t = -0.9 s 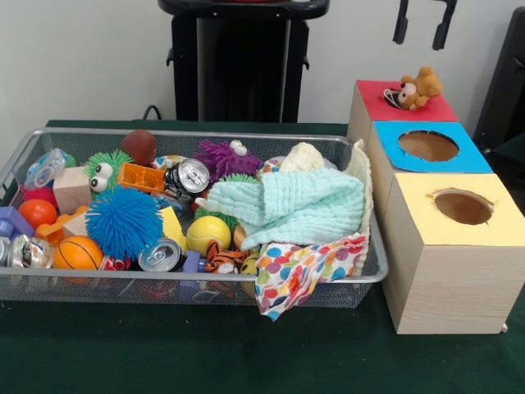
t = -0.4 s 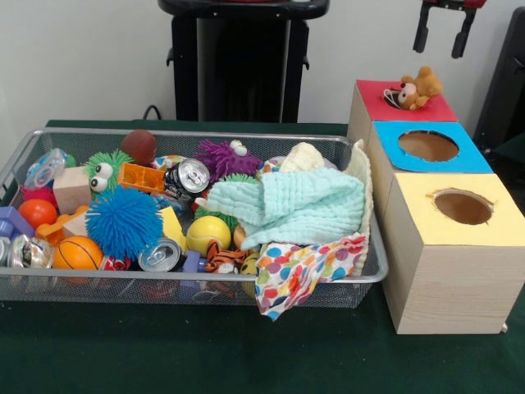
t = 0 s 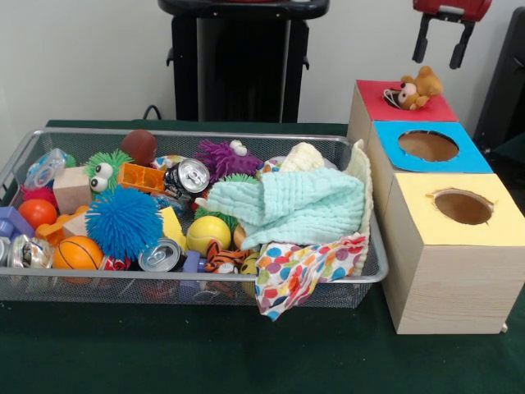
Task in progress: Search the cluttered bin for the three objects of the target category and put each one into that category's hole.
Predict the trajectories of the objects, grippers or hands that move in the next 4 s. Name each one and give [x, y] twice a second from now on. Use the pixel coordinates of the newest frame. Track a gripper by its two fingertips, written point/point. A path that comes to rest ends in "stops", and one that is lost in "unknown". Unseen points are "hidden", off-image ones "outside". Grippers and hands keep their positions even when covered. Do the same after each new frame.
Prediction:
gripper: [445, 66]/[418, 62] [434, 73]/[408, 67] [435, 75]/[409, 69] [439, 75]/[413, 69] [436, 79]/[410, 73] [429, 85]/[404, 78] [421, 90]/[396, 83] [416, 90]/[391, 82] [414, 86]/[387, 79]

